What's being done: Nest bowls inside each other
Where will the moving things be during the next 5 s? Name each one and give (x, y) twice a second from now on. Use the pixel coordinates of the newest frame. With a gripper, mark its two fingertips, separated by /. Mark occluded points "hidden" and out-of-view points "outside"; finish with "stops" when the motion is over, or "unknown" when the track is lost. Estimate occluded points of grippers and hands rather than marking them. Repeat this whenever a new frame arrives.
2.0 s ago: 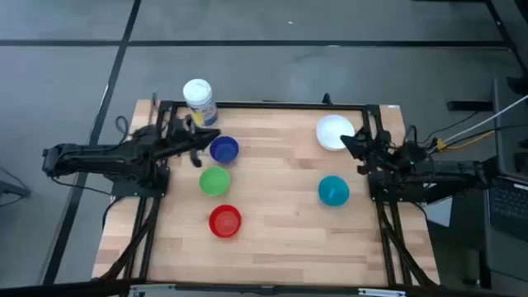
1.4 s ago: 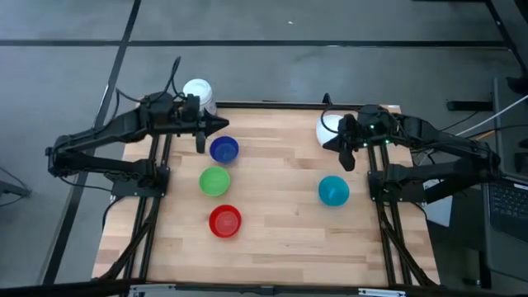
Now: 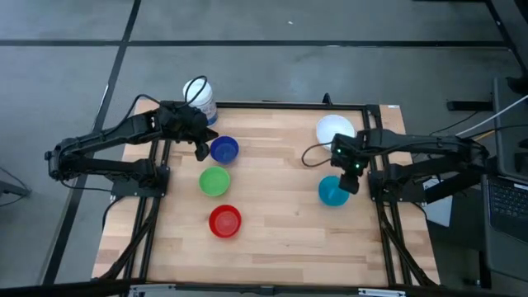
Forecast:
teal bowl: (333, 191) (333, 191) (333, 191) (333, 191) (333, 191) (331, 191) (314, 178) (319, 134) (335, 130) (339, 126) (338, 125)
robot's left gripper: (218, 135)/(219, 136) (219, 134)/(219, 135) (220, 137)/(220, 137) (220, 138)/(220, 138) (220, 138)/(220, 138) (220, 138)/(220, 138) (223, 134)/(223, 135) (227, 125)/(228, 126) stops
robot's right gripper: (342, 188)/(344, 184) (341, 187)/(342, 183) (337, 184)/(341, 179) (332, 178)/(336, 172) (332, 181)/(337, 176) (331, 179)/(332, 177) (319, 168)/(319, 168) (331, 129)/(331, 129) (347, 125)/(347, 125) (352, 122)/(352, 122) (350, 122)/(351, 121)

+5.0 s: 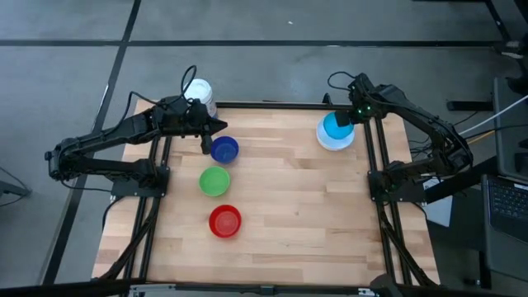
dark blue bowl: (224, 149) (224, 149) (224, 149) (224, 149) (224, 149) (224, 149) (224, 149) (224, 149) (225, 148) (235, 139) (253, 139)
robot's left gripper: (227, 125)/(228, 125) (227, 122)/(227, 123) (216, 131)/(217, 131) (224, 149)/(225, 153) (229, 160)/(230, 165) (229, 162)/(231, 168) (228, 159)/(230, 165) (226, 161)/(228, 167) (228, 165)/(230, 169) (242, 150)/(242, 150) (247, 150)/(247, 150)
robot's right gripper: (350, 122)/(351, 121) (343, 123)/(352, 122) (304, 112)/(308, 111) (300, 93)/(303, 89) (299, 97)/(302, 93) (299, 98)/(301, 94) (298, 100)/(300, 97) (298, 100)/(300, 96) (298, 98)/(300, 95) (298, 98)/(299, 96) (294, 125)/(292, 119)

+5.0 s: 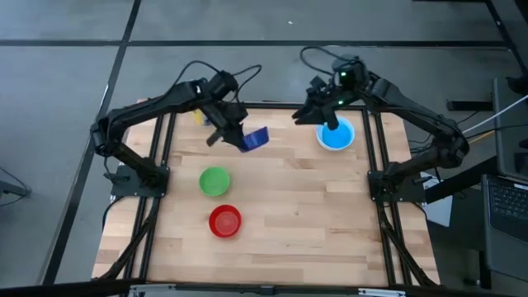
dark blue bowl: (253, 139) (251, 148) (257, 147) (260, 146) (262, 145) (266, 142) (278, 127) (316, 112) (330, 113) (338, 123) (338, 123)
robot's left gripper: (247, 150)/(247, 150) (235, 154)/(235, 154) (242, 153)/(242, 153) (246, 148)/(246, 148) (248, 147)/(248, 147) (253, 137)/(246, 138) (242, 74)/(235, 77) (244, 72)/(239, 76) (247, 78)/(243, 82) (248, 78)/(243, 83) (251, 81)/(247, 86)
robot's right gripper: (294, 125)/(292, 119) (287, 125)/(281, 121) (286, 133)/(278, 128) (283, 145)/(274, 141) (277, 143)/(277, 143) (281, 145)/(281, 145) (280, 127)/(280, 127) (307, 112)/(308, 112) (314, 118)/(315, 118) (327, 126)/(327, 126) (324, 127)/(324, 127)

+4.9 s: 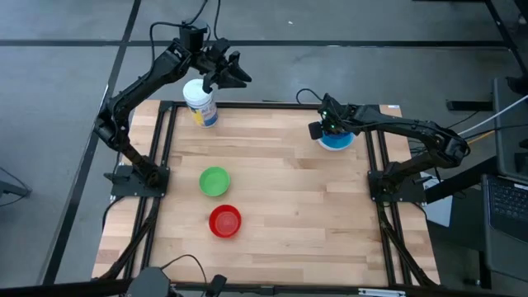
robot's left gripper: (251, 81)/(247, 86) (252, 82)/(248, 87) (252, 82)/(248, 87) (252, 82)/(248, 87) (252, 83)/(248, 87) (252, 83)/(248, 87) (252, 83)/(248, 87) (238, 117)/(236, 121) (232, 160)/(232, 167) (238, 201)/(241, 207) (227, 207)/(230, 214)
robot's right gripper: (325, 127)/(325, 127) (324, 131)/(324, 131) (325, 132)/(325, 132) (320, 135)/(326, 133) (325, 134)/(330, 133) (325, 135)/(331, 133) (303, 124)/(309, 122) (274, 130)/(275, 126) (276, 136)/(275, 130) (279, 145)/(276, 138) (280, 149)/(277, 143)

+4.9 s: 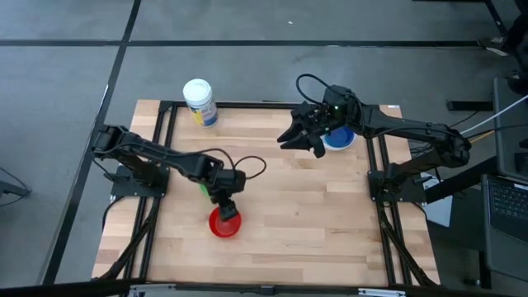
red bowl: (224, 221) (224, 221) (224, 221) (225, 220) (243, 200) (239, 143) (237, 99) (242, 88) (242, 87) (243, 86) (250, 88)
robot's left gripper: (228, 208)/(231, 214) (222, 206)/(225, 212) (223, 201)/(226, 210) (220, 207)/(221, 209) (249, 196)/(249, 196) (215, 114)/(215, 114) (235, 84)/(235, 84) (231, 75)/(231, 75) (234, 67)/(234, 67) (231, 68)/(231, 68) (241, 73)/(241, 73)
robot's right gripper: (280, 148)/(277, 142) (280, 151)/(276, 145) (279, 150)/(276, 144) (278, 149)/(276, 143) (278, 146)/(276, 141) (275, 137)/(274, 131) (257, 108)/(261, 103) (258, 91)/(263, 86) (253, 93)/(258, 88) (257, 88)/(262, 83) (260, 82)/(265, 79)

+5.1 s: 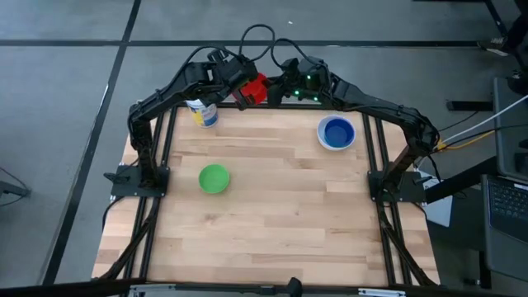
red bowl: (252, 89) (260, 91) (294, 106) (323, 118) (335, 124) (338, 126) (336, 126) (339, 126) stops
robot's left gripper: (241, 73)/(241, 73) (240, 48)/(247, 59) (192, 22)/(202, 32) (183, 30)/(192, 40) (187, 32)/(195, 42) (187, 32)/(195, 42) (188, 33)/(196, 43) (188, 33)/(196, 43) (192, 35)/(200, 46) stops
robot's right gripper: (262, 82)/(264, 80) (264, 82)/(264, 82) (305, 103)/(306, 103) (335, 111)/(335, 111) (346, 123)/(346, 123) (350, 124)/(350, 124) (348, 126)/(348, 126) (349, 125)/(349, 125) (357, 127)/(357, 127) (352, 126)/(356, 127) (350, 125)/(356, 125)

